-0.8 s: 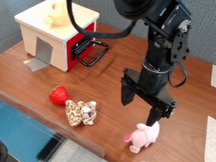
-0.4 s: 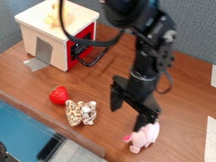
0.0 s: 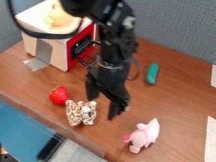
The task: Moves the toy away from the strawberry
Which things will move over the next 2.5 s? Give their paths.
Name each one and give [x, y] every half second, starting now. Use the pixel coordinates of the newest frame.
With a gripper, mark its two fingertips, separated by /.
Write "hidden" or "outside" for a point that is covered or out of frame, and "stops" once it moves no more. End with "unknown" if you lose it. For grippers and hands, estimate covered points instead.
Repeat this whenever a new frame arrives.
leopard plush toy: [81, 113] [85, 111] [89, 108] [102, 106] [121, 105] [140, 104]
black robot gripper: [90, 100]/[111, 119] [91, 100]/[108, 118] [92, 101]/[106, 116] [101, 101]/[117, 114] [117, 101]/[136, 112] [133, 101]/[156, 110]

